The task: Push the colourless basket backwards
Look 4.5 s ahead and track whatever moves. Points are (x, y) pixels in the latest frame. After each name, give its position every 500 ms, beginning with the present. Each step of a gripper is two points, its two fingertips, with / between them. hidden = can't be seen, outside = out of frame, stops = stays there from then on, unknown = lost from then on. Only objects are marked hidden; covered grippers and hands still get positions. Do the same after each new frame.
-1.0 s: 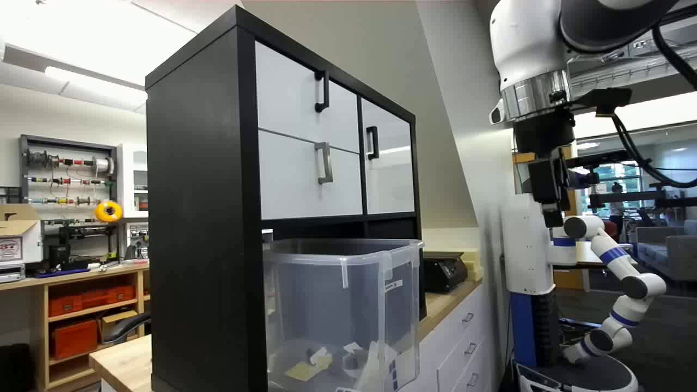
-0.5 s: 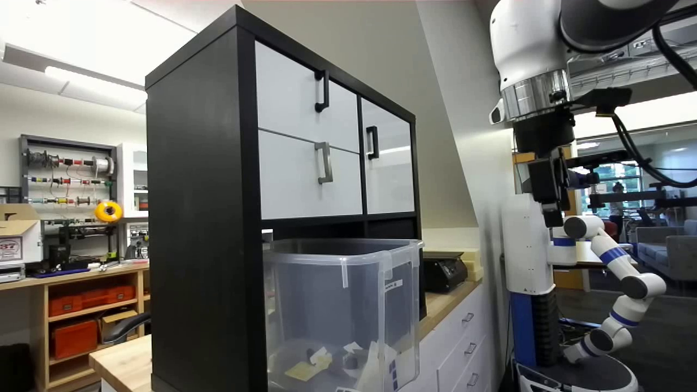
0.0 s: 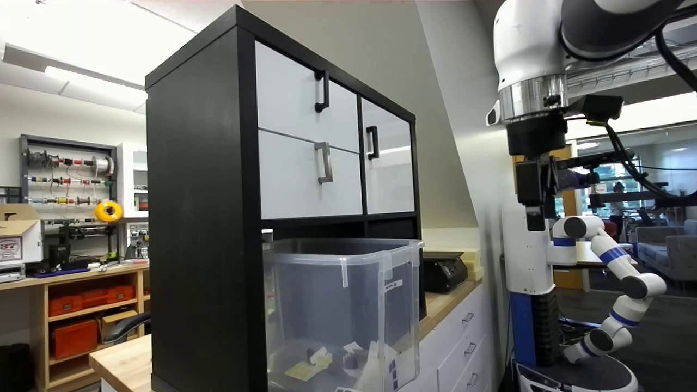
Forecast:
clear plastic basket: (335, 316) (335, 316) (335, 316) (335, 316) (335, 316) (332, 315) (314, 313) (298, 311) (291, 310) (284, 309)
gripper: (546, 218)/(535, 230) (508, 247)/(491, 254) (475, 267)/(459, 274) (462, 289)/(446, 298) (431, 293)/(414, 299) (410, 293)/(394, 299) (380, 294)/(363, 300) (352, 288)/(333, 294) (341, 284)/(321, 288) (360, 295)/(339, 299)

